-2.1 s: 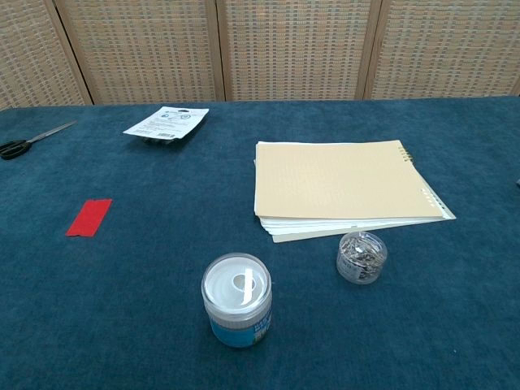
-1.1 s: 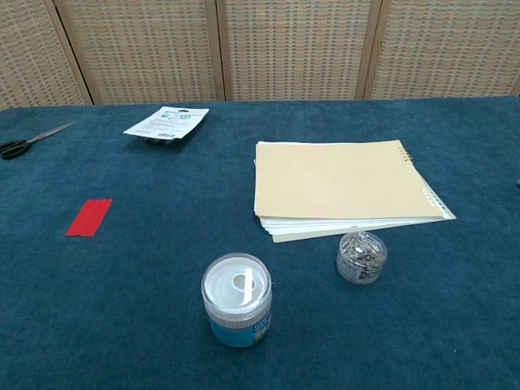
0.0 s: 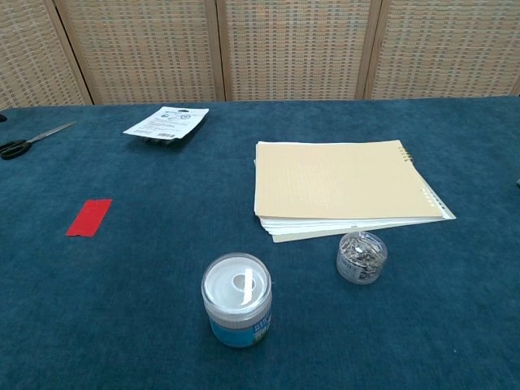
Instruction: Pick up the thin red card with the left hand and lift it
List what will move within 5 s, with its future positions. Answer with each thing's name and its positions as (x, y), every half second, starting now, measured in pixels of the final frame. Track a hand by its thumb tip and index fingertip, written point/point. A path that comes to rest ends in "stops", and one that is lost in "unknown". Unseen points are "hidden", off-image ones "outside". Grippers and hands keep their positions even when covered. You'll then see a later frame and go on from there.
left robot hand: (0, 207)/(7, 119) (22, 225)/(51, 144) (47, 232)/(76, 156) (66, 234)/(93, 162) (66, 234)/(94, 165) (69, 238)/(97, 170) (73, 238)/(100, 172) (78, 234)/(103, 169) (81, 227)/(105, 164) (84, 221)/(103, 168) (86, 221)/(91, 209)

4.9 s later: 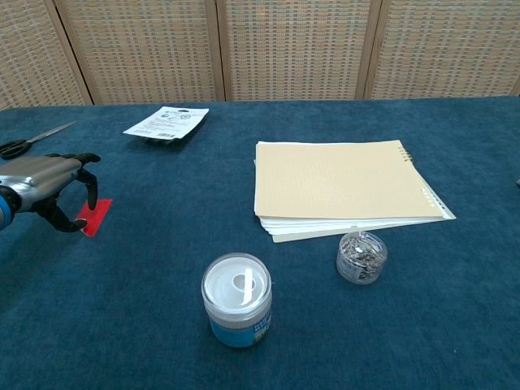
left robot hand: (87, 222)/(92, 209) (84, 220)/(87, 210) (79, 220)/(81, 210) (68, 220)/(70, 207) (53, 226)/(56, 213) (69, 232)/(72, 219) (72, 234)/(76, 222) (74, 235)/(76, 223) (79, 233)/(77, 225) (80, 232)/(74, 226) (76, 229)/(69, 224)

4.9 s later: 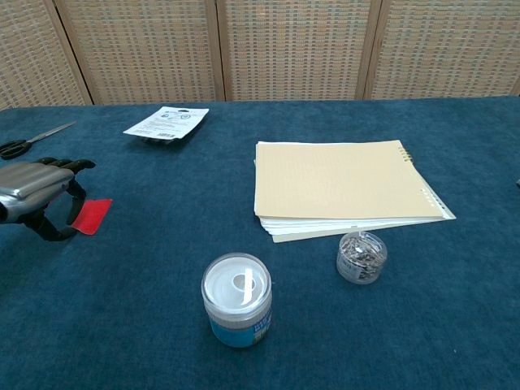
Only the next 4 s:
thin red card: (91, 216) (92, 214) (93, 212) (90, 206) (86, 193) (90, 166) (100, 150) (92, 176) (67, 207)
left robot hand: (76, 229)/(69, 224) (76, 227)/(69, 224) (75, 222)/(67, 219) (75, 202)/(68, 200) (70, 188)/(63, 187) (73, 161)/(67, 160) (80, 144)/(73, 141) (71, 170)/(76, 152) (43, 197)/(67, 136)

